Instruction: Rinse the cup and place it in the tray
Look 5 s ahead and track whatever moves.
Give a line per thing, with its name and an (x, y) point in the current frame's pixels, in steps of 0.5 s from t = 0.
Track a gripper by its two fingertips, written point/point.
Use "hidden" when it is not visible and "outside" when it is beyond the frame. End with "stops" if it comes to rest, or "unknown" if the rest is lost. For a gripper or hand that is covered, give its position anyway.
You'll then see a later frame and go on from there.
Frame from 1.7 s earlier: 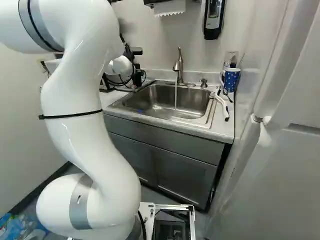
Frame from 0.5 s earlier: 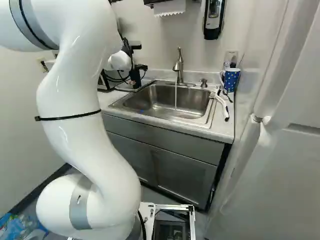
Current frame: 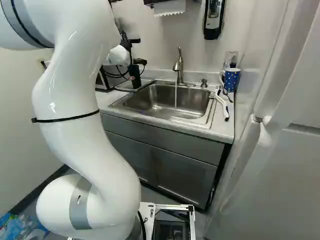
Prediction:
black robot gripper: (128, 61)/(146, 62) (127, 56)/(146, 57) (126, 50)/(146, 52) (133, 50)/(152, 51) (139, 50)/(159, 51) (146, 50)/(166, 50) (152, 49)/(173, 50) (157, 45)/(177, 45) (160, 39)/(180, 39) stops

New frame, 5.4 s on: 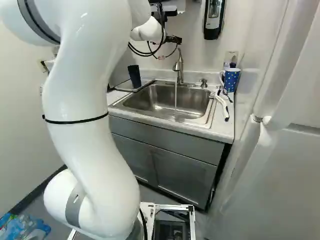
black robot gripper: (161, 41)/(181, 41) (161, 41)/(182, 42) (159, 44)/(180, 45) (156, 47)/(178, 48) (155, 50)/(177, 50) (149, 50)/(172, 50) (146, 54)/(169, 55) (146, 62)/(168, 63) (144, 70)/(167, 71) (145, 74)/(169, 75) (149, 75)/(174, 77)

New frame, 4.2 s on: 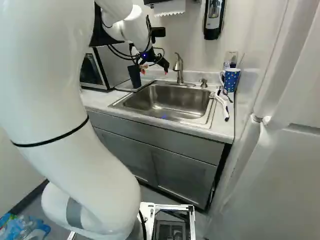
metal faucet lever: (178, 57) (178, 57) (178, 57) (178, 57) (179, 57) (180, 57) (181, 56) (183, 55) (185, 54) (187, 53) (189, 53)
black robot gripper: (143, 73)/(166, 74) (147, 74)/(171, 76) (151, 76)/(176, 78) (154, 77)/(181, 80) stops

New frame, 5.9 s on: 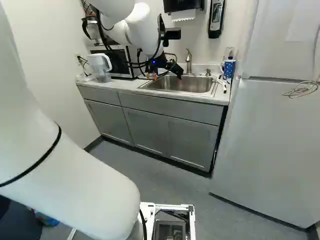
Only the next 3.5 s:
black robot gripper: (154, 79)/(179, 81) (153, 82)/(178, 84) (150, 88)/(174, 91) (146, 93)/(171, 95) (142, 101)/(166, 104) (139, 107)/(163, 110) (137, 111)/(161, 114) (137, 113)/(160, 116)

